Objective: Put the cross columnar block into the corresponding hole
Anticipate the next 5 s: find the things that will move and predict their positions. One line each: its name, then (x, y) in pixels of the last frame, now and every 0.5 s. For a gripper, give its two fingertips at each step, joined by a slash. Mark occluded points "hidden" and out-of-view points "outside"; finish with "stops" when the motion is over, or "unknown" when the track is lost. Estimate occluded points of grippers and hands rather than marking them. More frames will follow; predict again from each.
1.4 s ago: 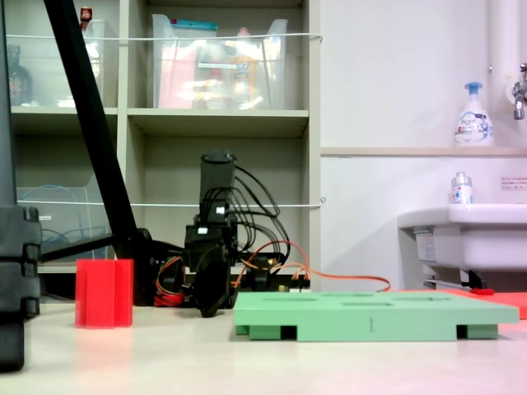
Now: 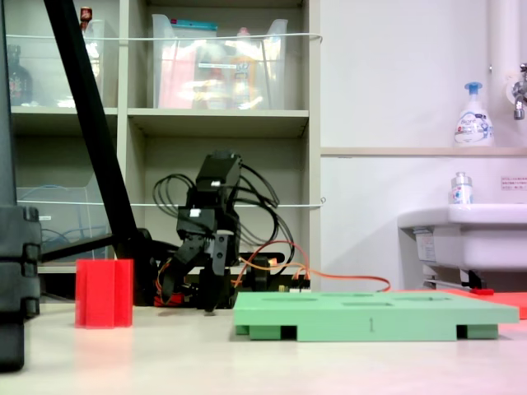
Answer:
red cross-shaped block: (104, 294) (104, 294) (104, 294) (104, 294) (108, 292) (121, 275) (194, 255) (309, 240) (371, 250) (390, 261) (403, 263)
gripper: (201, 328)/(197, 310) (194, 260)/(182, 237) (173, 262)/(142, 244) (164, 283)/(127, 280) (154, 295)/(124, 296) (158, 281)/(131, 281) (201, 243)/(199, 229) (305, 238)/(345, 216) (352, 255)/(402, 234) (379, 265)/(430, 239) (404, 274)/(454, 241)

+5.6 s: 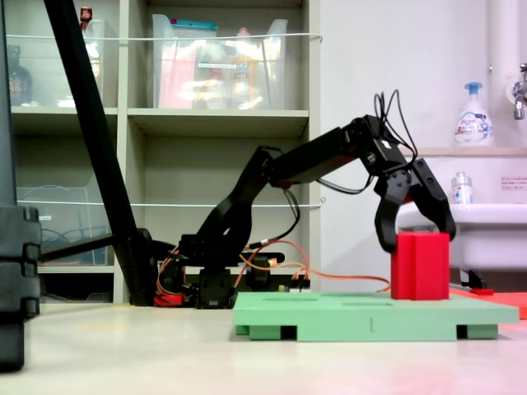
red cross-shaped block: (420, 266) (419, 253) (418, 239) (420, 259) (426, 264) (429, 265) (423, 262) (419, 262) (416, 264) (415, 267) (418, 279)
gripper: (406, 272)/(455, 238) (406, 249)/(452, 211) (403, 246)/(449, 206) (402, 266)/(451, 230) (411, 272)/(459, 235) (413, 272)/(461, 235) (406, 264)/(455, 229) (404, 264)/(453, 230) (397, 265)/(447, 232) (399, 271)/(449, 239) (405, 285)/(456, 254)

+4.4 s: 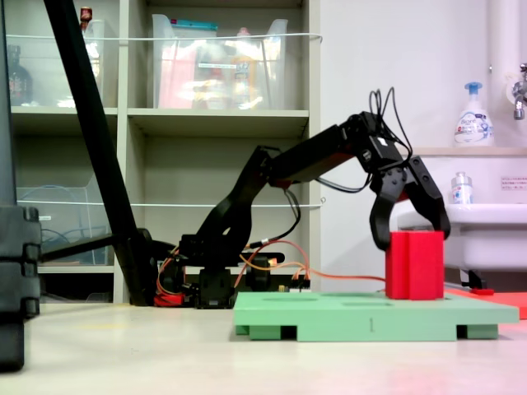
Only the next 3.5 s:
red cross-shaped block: (414, 265) (418, 277) (421, 288) (422, 293) stops
gripper: (399, 270)/(448, 238) (405, 280)/(456, 248) (405, 299)/(457, 272) (372, 288)/(455, 244) (270, 148)/(296, 67) (215, 253)/(215, 207) (213, 350)/(212, 314) (213, 350)/(212, 317)

